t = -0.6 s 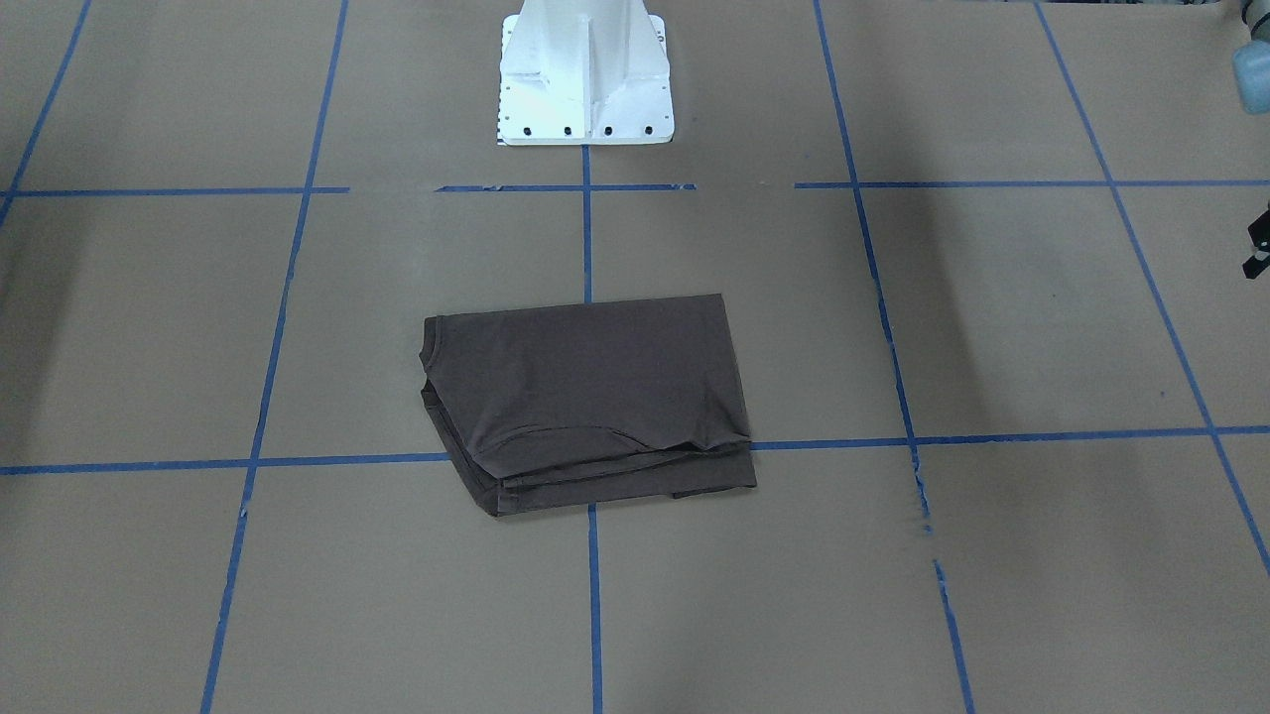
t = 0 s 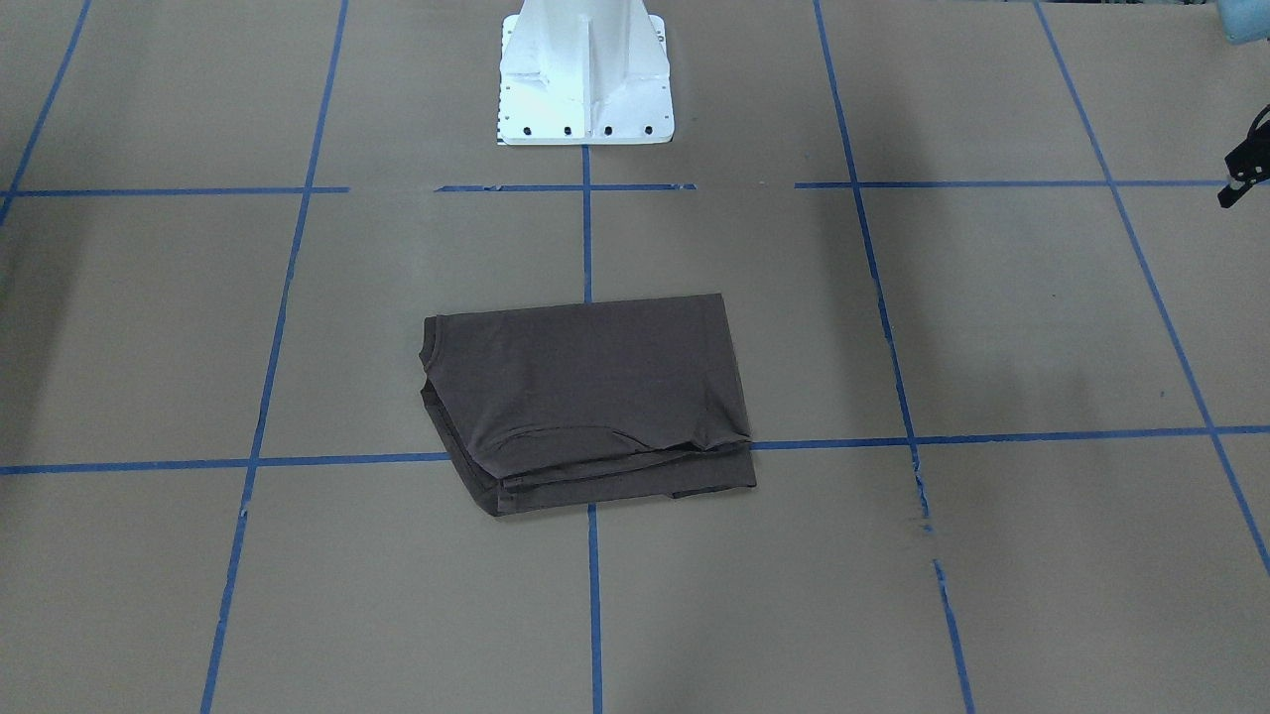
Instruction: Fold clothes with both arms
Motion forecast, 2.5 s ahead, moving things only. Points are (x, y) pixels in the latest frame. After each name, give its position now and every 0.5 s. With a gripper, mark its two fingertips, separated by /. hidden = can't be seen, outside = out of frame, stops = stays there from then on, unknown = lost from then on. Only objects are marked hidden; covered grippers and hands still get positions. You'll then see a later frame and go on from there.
robot's left gripper: outside/(1223, 207) outside/(1239, 240) outside/(1257, 300) outside outside outside

